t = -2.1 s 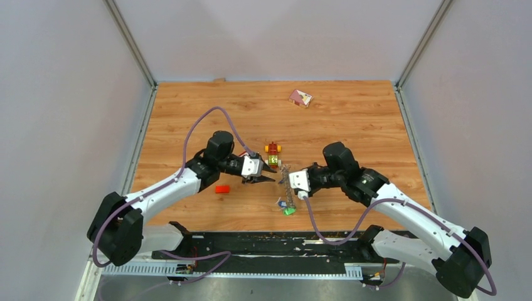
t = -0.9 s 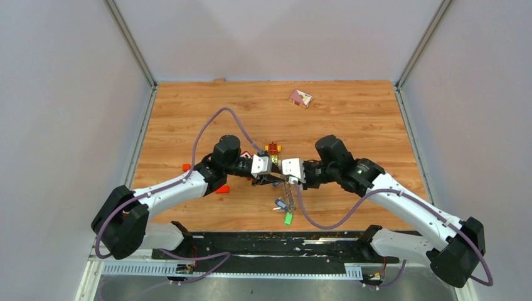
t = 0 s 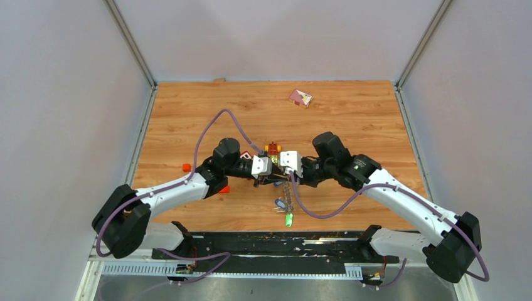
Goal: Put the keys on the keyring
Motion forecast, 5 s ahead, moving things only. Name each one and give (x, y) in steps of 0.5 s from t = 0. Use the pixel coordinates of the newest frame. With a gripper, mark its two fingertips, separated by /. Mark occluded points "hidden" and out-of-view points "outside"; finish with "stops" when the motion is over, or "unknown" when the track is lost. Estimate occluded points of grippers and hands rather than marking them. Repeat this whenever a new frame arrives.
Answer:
large metal keyring: (288, 191) (288, 190) (287, 190) (287, 191) (287, 191) (287, 191) (287, 191) (286, 191) (297, 184) (319, 170) (335, 160)
key with green tag: (288, 219) (289, 219) (289, 220) (290, 220) (289, 220) (288, 222) (288, 220) (288, 220) (297, 211) (318, 191) (322, 180)
key with blue tag: (280, 204) (280, 204) (280, 204) (281, 204) (280, 206) (280, 209) (280, 208) (279, 208) (290, 200) (315, 182) (347, 164)
robot's left gripper: (288, 176)/(288, 179) (288, 176)/(288, 180) (288, 179)/(288, 179) (287, 186)/(287, 186) (288, 184)/(288, 184) (288, 184)/(288, 184) (288, 184)/(288, 184) (288, 185)/(288, 185) (288, 174)/(287, 184) (290, 144)/(292, 160) (303, 159)/(302, 169)
robot's right gripper: (290, 180)/(290, 179) (291, 179)/(291, 178) (290, 180)/(290, 179) (292, 180)/(292, 175) (290, 186)/(290, 178) (290, 184)/(289, 180) (289, 185)/(289, 181) (288, 185)/(288, 184) (293, 182)/(293, 182) (322, 160)/(323, 159) (347, 145)/(348, 145)

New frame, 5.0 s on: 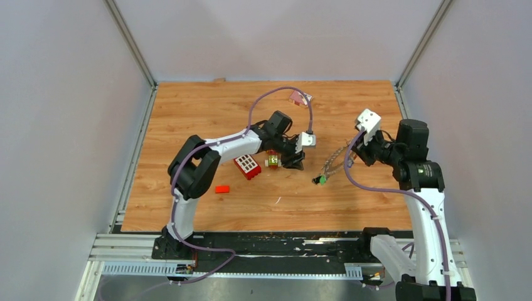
large metal keyring: (336, 160) (351, 163) (350, 166) (350, 170) (345, 169) (335, 172) stops
key with green tag: (322, 180) (339, 181) (337, 185) (336, 189) (334, 183) (324, 187) (324, 192) stops
key with blue tag: (350, 162) (357, 167) (363, 170) (362, 170) (358, 166) (330, 188) (331, 191) stops
black-headed key: (317, 180) (318, 179) (318, 179) (318, 181) (309, 184) (292, 182) (293, 186) (303, 194) stops
robot's left gripper: (304, 160)/(303, 170) (312, 176)/(311, 183) (314, 179)/(313, 185) (314, 182)/(314, 182) (305, 184)/(305, 184) (293, 178)/(293, 178) (290, 184)/(290, 184) (297, 189)/(297, 190) (295, 185)/(294, 196) (302, 186)/(300, 195) (299, 190)/(297, 196)
robot's right gripper: (349, 145)/(350, 145) (361, 148)/(362, 148) (360, 151)/(361, 151) (360, 154)/(360, 153) (356, 156)/(357, 156) (346, 159)/(347, 159) stops

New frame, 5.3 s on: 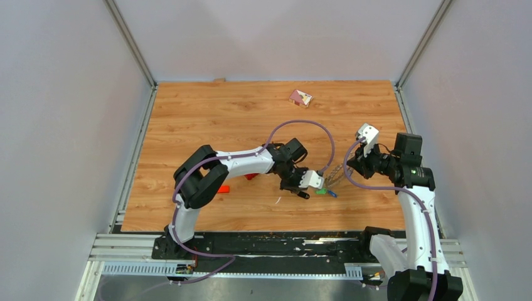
large metal keyring: (336, 175) (335, 175) (327, 177) (315, 180) (296, 180) (290, 188) (285, 190) (282, 196) (282, 199) stops
key with green tag: (321, 192) (321, 192) (314, 194) (304, 199) (289, 198) (285, 214) (277, 213) stops
key with blue tag: (332, 194) (332, 194) (326, 197) (315, 203) (299, 204) (293, 209) stops
black-headed key: (302, 195) (300, 195) (298, 188) (294, 177) (294, 174) (289, 175) (285, 182) (282, 186) (281, 187) (278, 194) (278, 194)
robot's left gripper: (298, 192)/(298, 193) (296, 193)/(296, 193) (294, 183)/(294, 183) (295, 174)/(295, 174) (293, 172)/(293, 172) (287, 174)/(287, 174) (284, 181)/(284, 181) (282, 186)/(282, 186) (282, 186)/(282, 186) (279, 194)/(279, 194) (279, 193)/(279, 193)
robot's right gripper: (347, 162)/(347, 161) (347, 162)/(347, 161) (345, 163)/(345, 163) (320, 172)/(320, 172) (299, 173)/(299, 172) (291, 180)/(291, 179) (289, 183)/(289, 182) (286, 188)/(286, 187) (285, 191)/(285, 190) (284, 191)/(284, 191) (284, 195)/(284, 194)

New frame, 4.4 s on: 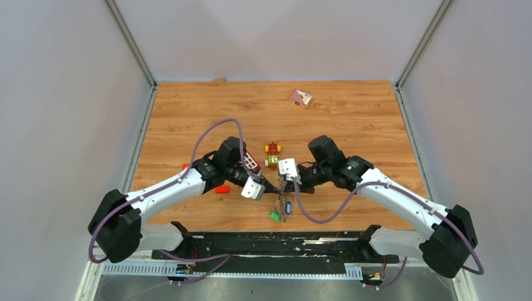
black-headed key: (278, 194) (278, 194) (278, 194) (278, 195) (277, 195) (277, 195) (277, 196) (277, 196) (277, 197) (277, 199) (277, 205)
robot's left gripper: (279, 193)/(279, 193) (279, 194)/(279, 194) (280, 192)/(280, 192) (278, 195)/(278, 195) (277, 195)/(277, 195) (277, 195)/(277, 195) (276, 197)/(276, 197) (276, 197)/(276, 197) (276, 198)/(276, 198) (277, 198)/(277, 198) (275, 203)/(275, 203)

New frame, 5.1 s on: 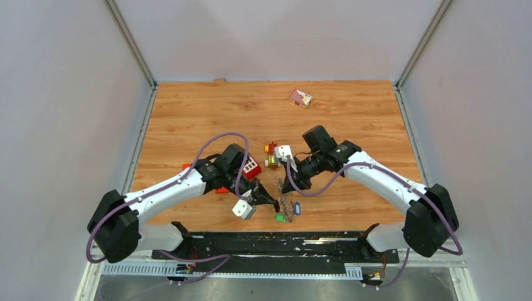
robot's left gripper: (274, 203)/(274, 203) (276, 198)/(276, 198) (279, 191)/(279, 191) (277, 195)/(277, 195) (277, 195)/(277, 195) (277, 197)/(277, 197) (276, 198)/(276, 198) (276, 199)/(276, 199) (277, 200)/(277, 200) (274, 207)/(274, 207) (274, 198)/(274, 198)

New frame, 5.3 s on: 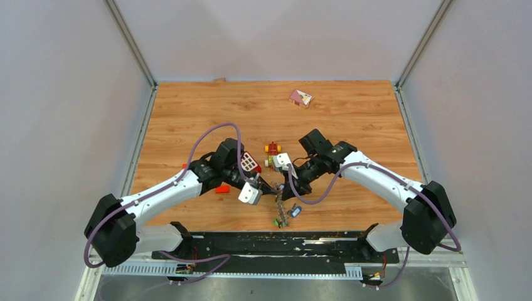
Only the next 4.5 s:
robot's left gripper: (277, 194)/(277, 194) (277, 194)/(277, 194) (277, 196)/(277, 196) (277, 197)/(277, 197) (277, 197)/(277, 197) (277, 197)/(277, 197) (277, 197)/(277, 197) (277, 198)/(277, 198) (276, 206)/(276, 206) (276, 193)/(276, 193)

